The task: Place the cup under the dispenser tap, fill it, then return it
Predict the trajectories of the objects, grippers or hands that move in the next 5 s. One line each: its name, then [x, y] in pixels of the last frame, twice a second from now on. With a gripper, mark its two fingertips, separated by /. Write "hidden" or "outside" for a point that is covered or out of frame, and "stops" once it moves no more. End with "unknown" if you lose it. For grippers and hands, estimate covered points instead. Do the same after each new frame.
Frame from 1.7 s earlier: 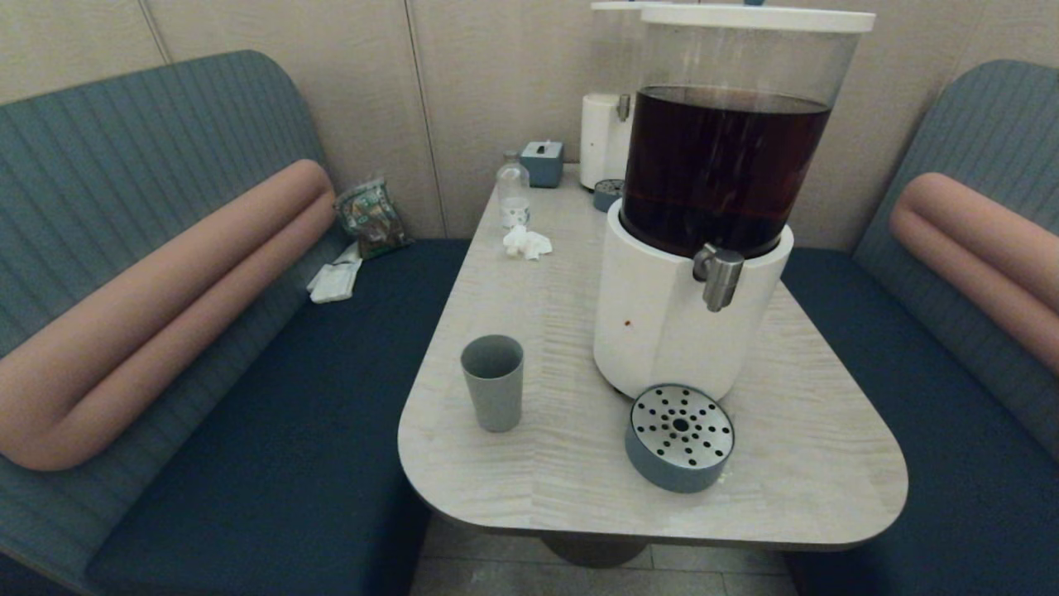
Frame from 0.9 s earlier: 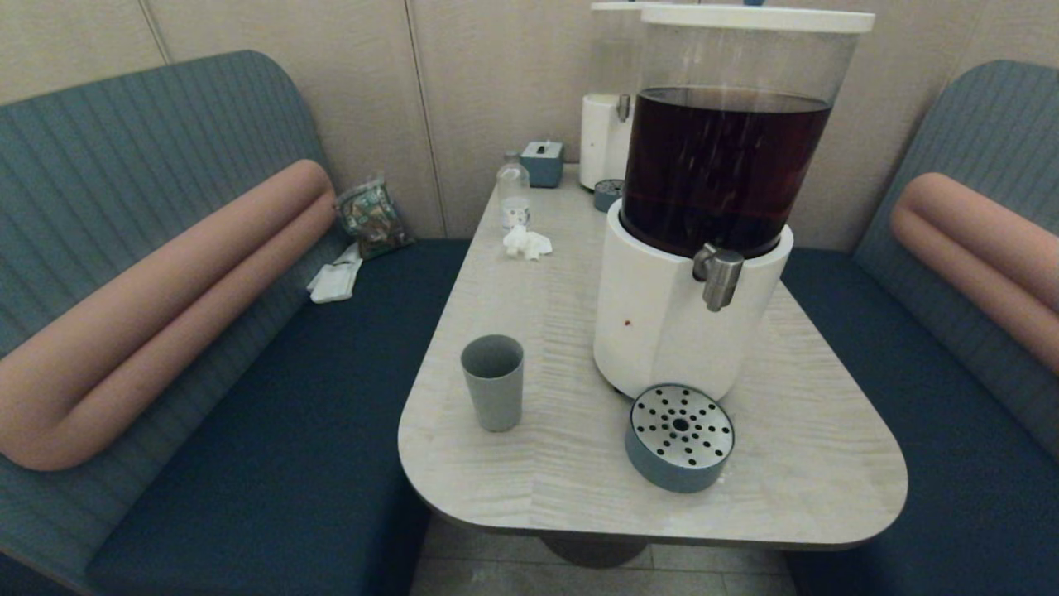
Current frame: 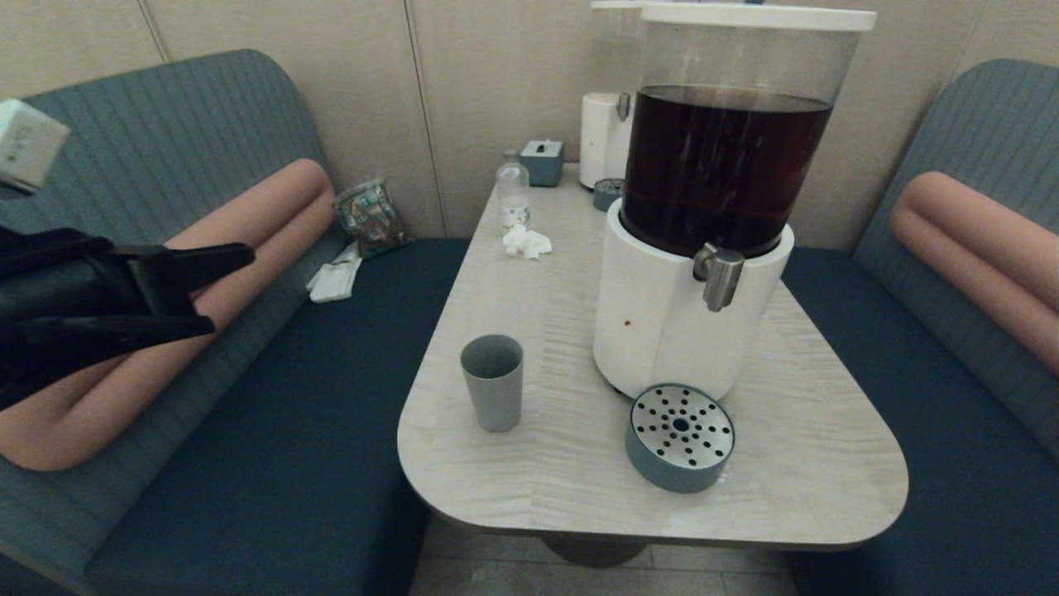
robot's left gripper: [248, 252]/[249, 252] [359, 312]/[360, 312] [383, 359]/[407, 364] [386, 370]/[432, 384] [390, 401]/[443, 422] [400, 400]/[456, 425] [419, 378]/[477, 405] [440, 373]/[496, 401] [451, 371]/[508, 399] [455, 368]/[512, 394] [462, 354]/[520, 378]

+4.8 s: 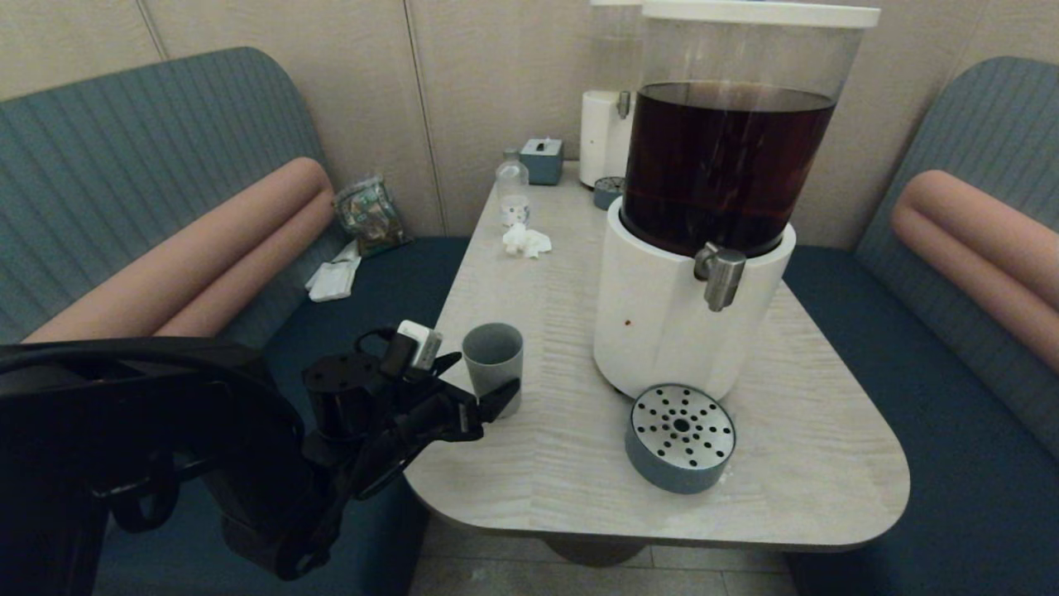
grey cup: [495, 369] [492, 367] [489, 365] [484, 359] [475, 343] [537, 338] [619, 363] [664, 384] [691, 393] [692, 388] [689, 380]
robot's left gripper: [460, 355]/[518, 379] [465, 351]/[523, 376] [474, 350]/[516, 367] [474, 352]/[510, 365] [467, 332]/[505, 346] [521, 322]/[566, 342] [600, 350]/[650, 376] [644, 372]/[696, 402] [669, 377]/[721, 409] [680, 373]/[729, 404] [666, 360]/[712, 388]

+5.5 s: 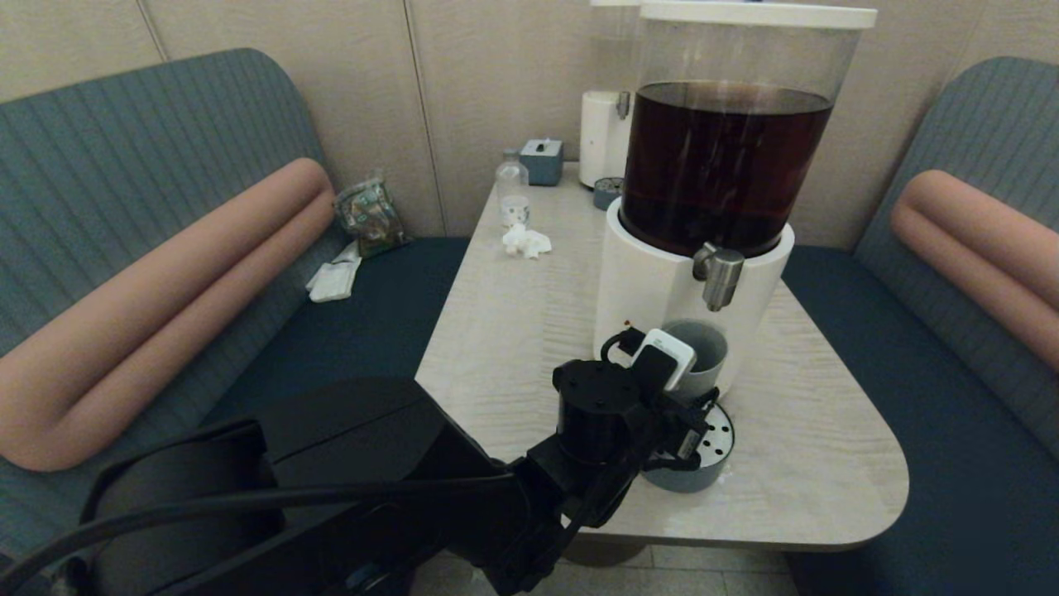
robot's left gripper: [659, 357]/[704, 385] [654, 354]/[706, 387] [648, 345]/[715, 387] [647, 327]/[727, 375] [650, 314]/[743, 368] [655, 299]/[726, 336] [591, 257]/[594, 257] [273, 189]/[275, 189] outside outside outside

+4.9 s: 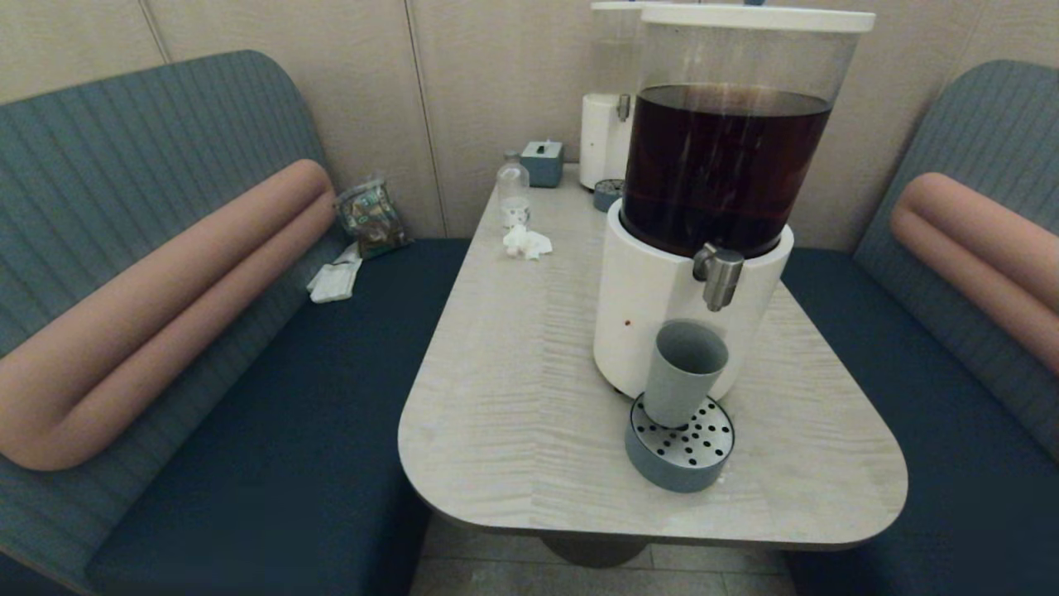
robot's right gripper: outside outside outside outside outside outside outside outside [1038, 134]/[1040, 134] [861, 180]/[863, 180] [778, 196]/[780, 196]

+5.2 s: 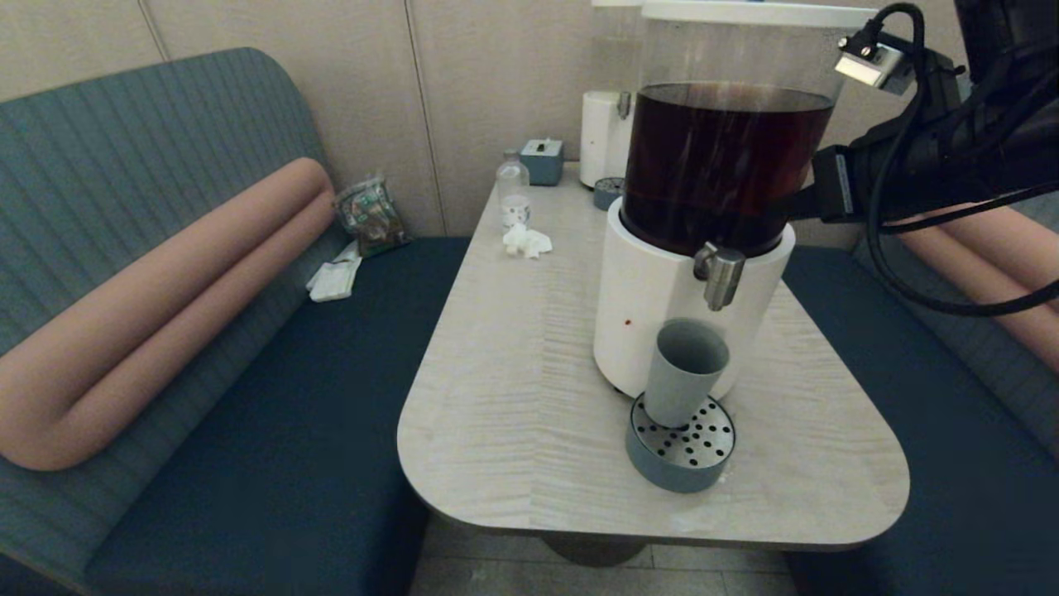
robot's right gripper: [761, 210]/[762, 210] [739, 212]/[740, 212] [738, 225]/[740, 225] [747, 216]/[748, 216] [734, 228]/[736, 228] [728, 234]/[729, 234] [725, 240]/[726, 240] [720, 242]/[721, 242] [716, 241]/[718, 241] [706, 243]/[707, 243] [699, 249]/[701, 249]

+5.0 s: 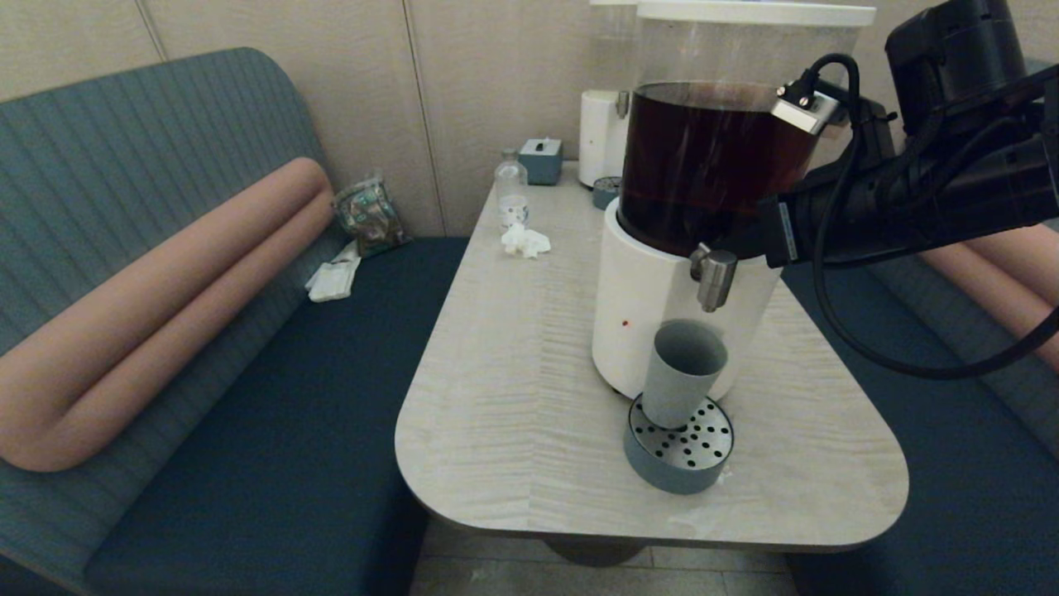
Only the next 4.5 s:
robot's right gripper: [699, 249]/[701, 249] [697, 246]/[699, 246] [692, 239]/[694, 238] [696, 242]/[697, 241] [709, 221]/[711, 221] [731, 216]/[732, 216] [765, 248]/[766, 247] [760, 239]/[761, 237] [704, 234]/[706, 233] [683, 258]/[685, 257]

